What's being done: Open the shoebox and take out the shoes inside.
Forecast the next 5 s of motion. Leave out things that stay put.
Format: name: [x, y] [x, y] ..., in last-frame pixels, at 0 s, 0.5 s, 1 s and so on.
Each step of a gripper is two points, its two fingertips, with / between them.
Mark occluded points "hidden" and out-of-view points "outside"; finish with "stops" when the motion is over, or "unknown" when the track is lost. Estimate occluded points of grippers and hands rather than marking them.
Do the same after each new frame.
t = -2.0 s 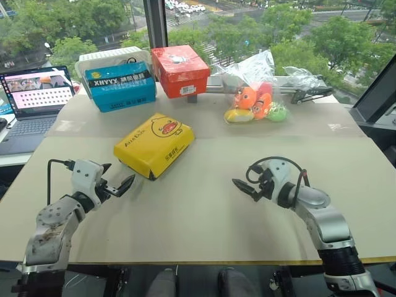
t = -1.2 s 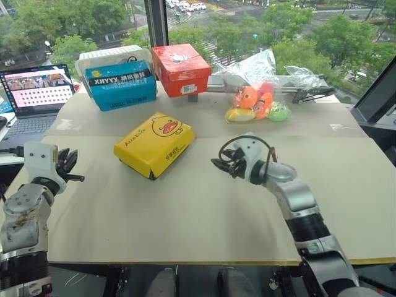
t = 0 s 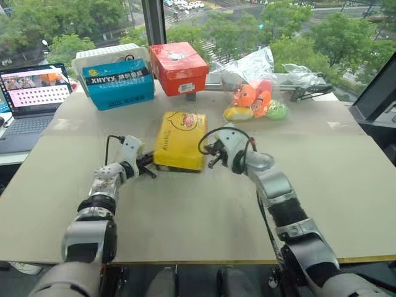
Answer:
yellow shoebox: [181, 142] [189, 144] [191, 159] [201, 186] [209, 194] [202, 190] [193, 185] [184, 179] [152, 181] [154, 187] [155, 189]
left gripper: [156, 152]/[158, 155] [167, 158]/[169, 160] [164, 171]/[166, 173] [165, 198]/[167, 200] [157, 203]/[159, 205] [136, 189]/[137, 201] [122, 178]/[121, 202] [108, 166]/[105, 204] [93, 160]/[93, 202] [110, 166]/[108, 206] [112, 171]/[110, 210]
right gripper: [205, 146]/[204, 148] [216, 143]/[215, 145] [218, 163]/[216, 166] [232, 190]/[230, 192] [244, 193]/[243, 196] [235, 181]/[234, 183] [220, 169]/[219, 172] [205, 157]/[204, 160] [124, 151]/[122, 154] [161, 157]/[168, 181] [166, 166]/[177, 195]

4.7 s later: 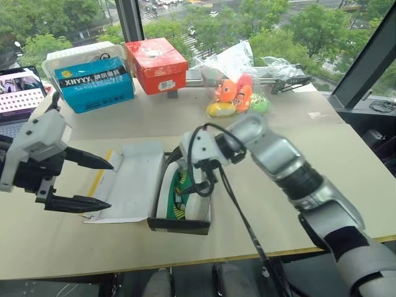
yellow shoebox: [155, 189] [155, 189] [149, 188] [141, 183] [147, 173] [154, 167] stops
green shoe with white sole: [173, 190] [173, 190] [167, 190] [157, 187] [158, 168] [172, 134] [218, 124] [234, 143] [235, 149] stops
green shoe with white sole: [196, 194] [196, 194] [191, 196] [181, 196] [179, 184] [176, 178] stops
left gripper: [114, 168]/[111, 206] [110, 173]/[109, 212] [110, 174]/[110, 213] [116, 169]/[115, 207] [120, 167]/[118, 203] [120, 166]/[118, 202] [122, 170]/[120, 205] [124, 173]/[121, 209] [120, 175]/[118, 210] [117, 177]/[118, 212] [113, 181]/[116, 218]
right gripper: [166, 163]/[178, 194] [165, 169]/[177, 195] [162, 173]/[171, 192] [157, 168]/[164, 182] [163, 149]/[168, 160] [191, 122]/[187, 131] [233, 126]/[230, 131] [243, 145]/[241, 148] [218, 116]/[210, 140] [158, 152]/[168, 178] [136, 175]/[154, 200]

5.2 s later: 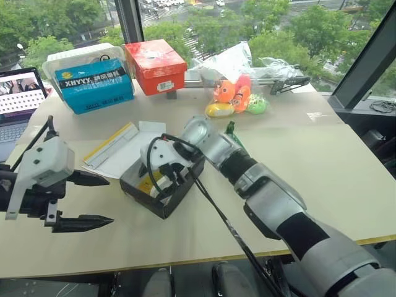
green shoe with white sole: [235, 150] [235, 150] [235, 150] [235, 150] [235, 150] [235, 150] [224, 147] [222, 146] [229, 147] stops
green shoe with white sole: [176, 178] [171, 178] [170, 177] [161, 167] hidden [311, 107] [277, 125] hidden [257, 145] stops
left gripper: [111, 183]/[114, 220] [110, 181]/[114, 218] [110, 181]/[114, 218] [112, 178]/[115, 215] [117, 176]/[120, 212] [123, 173]/[124, 209] [124, 174]/[125, 209] [126, 169]/[128, 204] [139, 154]/[146, 184] [123, 147]/[143, 165] [107, 177]/[132, 184]
right gripper: [139, 176]/[155, 200] [152, 173]/[162, 197] [155, 175]/[159, 192] [172, 150]/[169, 159] [223, 113]/[220, 120] [284, 103]/[285, 108] [254, 122]/[257, 129] [209, 112]/[209, 127] [233, 121]/[224, 139] [261, 147]/[246, 161] [285, 167]/[264, 172]

